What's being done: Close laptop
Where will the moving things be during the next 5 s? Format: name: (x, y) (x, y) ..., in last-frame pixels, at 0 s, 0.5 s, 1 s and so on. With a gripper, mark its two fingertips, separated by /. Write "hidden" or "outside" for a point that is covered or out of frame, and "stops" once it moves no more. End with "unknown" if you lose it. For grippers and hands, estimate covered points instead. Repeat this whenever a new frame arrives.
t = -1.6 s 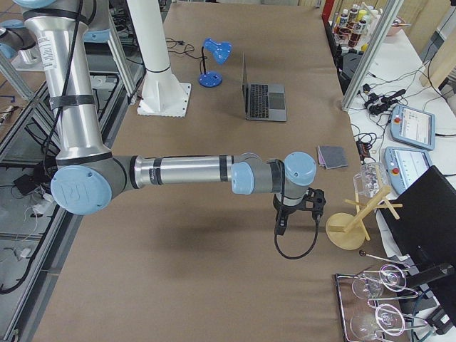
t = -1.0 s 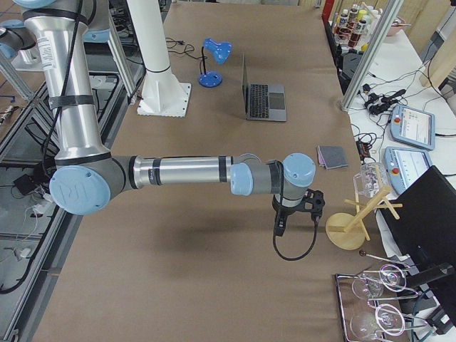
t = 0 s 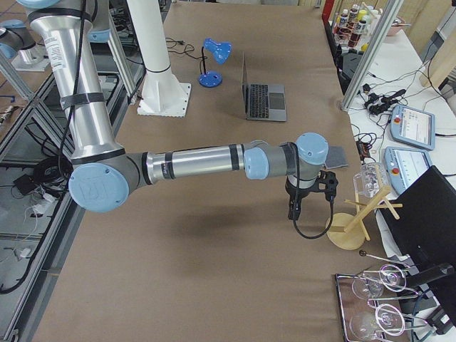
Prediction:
right gripper: (293, 220)/(294, 218) (285, 185)/(285, 183) (276, 150)/(277, 149) (265, 123)/(267, 122) (249, 110)/(251, 109) (242, 107)/(244, 106) (236, 105)/(238, 104) (230, 103)/(232, 102) (232, 99)/(234, 98) (235, 95)/(236, 93) (240, 91)/(241, 90)
left gripper: outside outside outside (272, 23)/(274, 23) (266, 34)/(268, 34) (256, 41)/(258, 41) (245, 49)/(247, 49) (234, 56)/(236, 56) (232, 58)/(234, 58) (230, 60)/(232, 60) (235, 62)/(237, 62)

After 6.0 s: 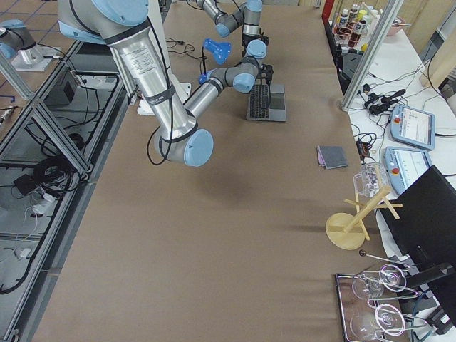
right gripper: (250, 85)/(252, 84) (259, 85)/(260, 84) (265, 87)/(266, 86) (269, 93)/(270, 91) (273, 98)/(274, 96) (275, 100)/(277, 99) (277, 102)/(278, 100) (279, 103)/(280, 101) (282, 110)/(284, 109) (287, 121)/(288, 120) (288, 139)/(290, 138)
left gripper: (246, 64)/(248, 64) (253, 66)/(255, 66) (258, 68)/(261, 68) (264, 72)/(266, 72) (269, 76)/(271, 76) (271, 78)/(273, 78) (272, 80)/(274, 80) (272, 81)/(274, 81) (274, 68)/(277, 68) (278, 49)/(280, 49) (276, 29)/(278, 29)

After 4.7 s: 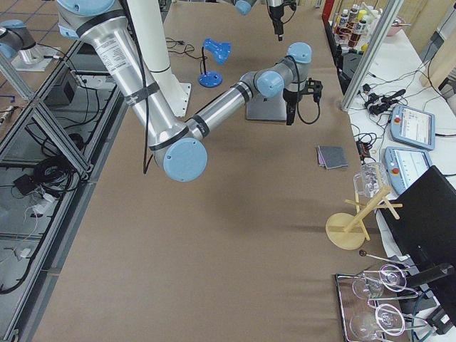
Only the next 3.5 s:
right gripper: (289, 125)/(290, 124) (288, 149)/(290, 148) (284, 174)/(285, 173) (277, 201)/(278, 199) (269, 228)/(270, 226) (267, 239)/(268, 237) stops
left gripper: (279, 41)/(281, 41) (273, 21)/(276, 21) outside outside outside outside outside outside

